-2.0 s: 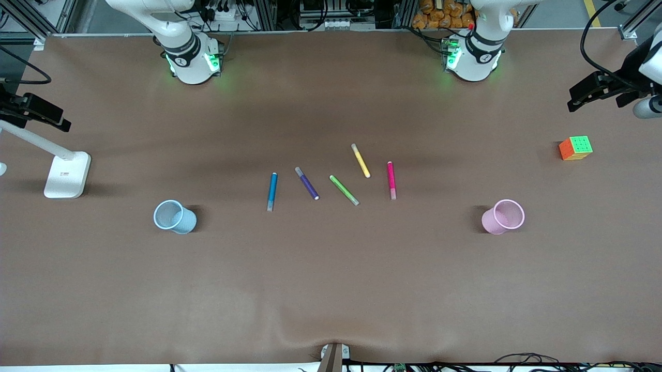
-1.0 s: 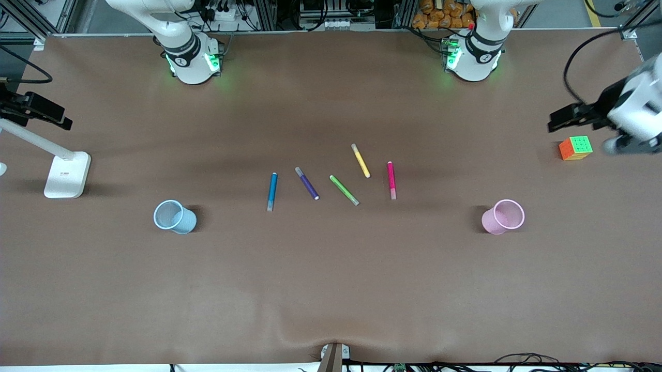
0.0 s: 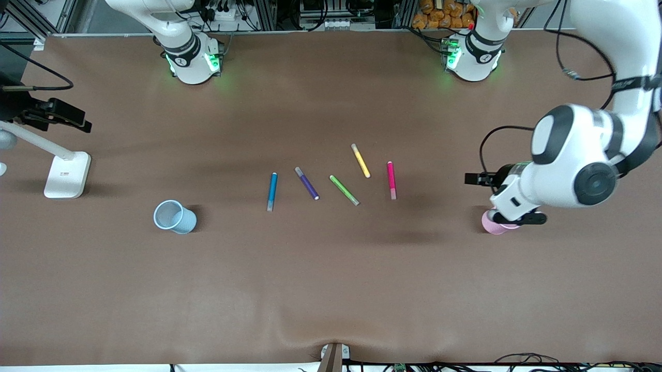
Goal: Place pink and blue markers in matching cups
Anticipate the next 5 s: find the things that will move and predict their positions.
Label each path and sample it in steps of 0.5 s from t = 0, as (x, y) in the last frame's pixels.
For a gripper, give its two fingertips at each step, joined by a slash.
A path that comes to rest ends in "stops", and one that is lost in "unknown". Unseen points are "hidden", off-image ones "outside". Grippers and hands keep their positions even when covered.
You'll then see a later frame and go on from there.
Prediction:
pink marker: (391, 180) (391, 180) (391, 180) (391, 180) (400, 183) (412, 188) (431, 191) (454, 193) (477, 195) (490, 198) (493, 202)
robot's left gripper: (469, 180)/(500, 180) (423, 189)/(452, 187) (387, 191)/(413, 186) (384, 190)/(401, 187) (390, 189)/(394, 189) (404, 198)/(409, 196) (455, 207)/(461, 205) (482, 212)/(487, 209) (497, 209)/(502, 205) (501, 209)/(505, 204) (502, 210)/(506, 205)
robot's right gripper: (50, 127)/(90, 128) (78, 131)/(118, 129) (140, 152)/(177, 146) (187, 168)/(222, 161) (224, 189)/(255, 181) (239, 194)/(268, 187) (249, 199)/(276, 195) (257, 200)/(283, 196) (256, 200)/(283, 196) (266, 199)/(275, 197) (267, 202)/(272, 201)

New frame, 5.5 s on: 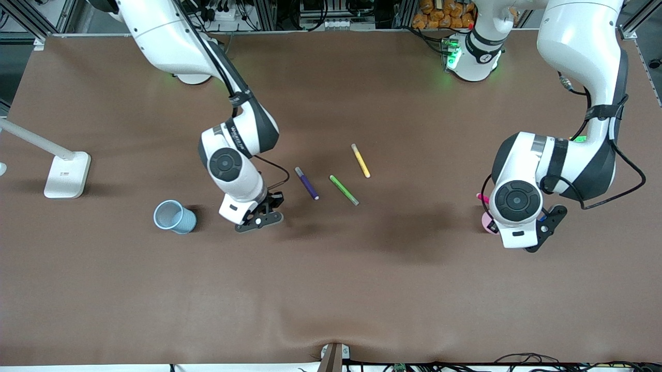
blue marker: hidden (228, 233) (217, 232) (204, 218) (190, 212) (183, 210) (177, 206) (172, 203) (171, 206) (170, 208) (172, 215)
pink marker: (495, 206) hidden hidden hidden hidden hidden hidden hidden hidden (507, 219) (507, 219)
robot's left gripper: (506, 214)/(510, 209) (526, 216)/(530, 211) (531, 221)/(534, 216) (526, 224)/(529, 218) (521, 225)/(525, 217) (510, 235)/(527, 207) (490, 233)/(515, 208) (488, 225)/(517, 203) (501, 209)/(536, 189) (522, 183)/(560, 168) (556, 143)/(598, 134)
robot's right gripper: (264, 213)/(269, 211) (228, 237)/(233, 233) (219, 238)/(222, 233) (207, 222)/(210, 217) (195, 217)/(198, 211) (188, 216)/(190, 211) (187, 210)/(188, 204) (181, 207)/(182, 202) (179, 210)/(180, 205) (182, 210)/(183, 205) (175, 213)/(177, 199)

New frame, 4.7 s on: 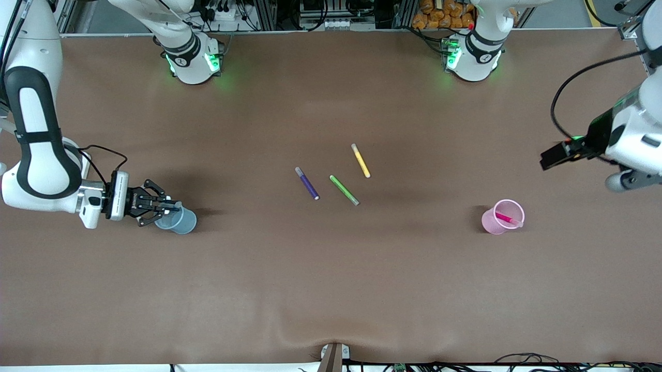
robot's left gripper: (546, 168)/(587, 157) (565, 121)/(608, 113) (566, 118)/(609, 112) (561, 124)/(604, 120) (560, 124)/(603, 121) (564, 121)/(606, 118) (568, 118)/(611, 114) (568, 118)/(611, 114) (575, 116)/(619, 112) stops
robot's right gripper: (179, 209)/(179, 203) (168, 222)/(171, 196) (146, 228)/(153, 195) (121, 218)/(136, 185) (93, 193)/(121, 164) (62, 173)/(100, 156) (44, 143)/(84, 142) (39, 130)/(77, 134) (38, 128)/(76, 132) stops

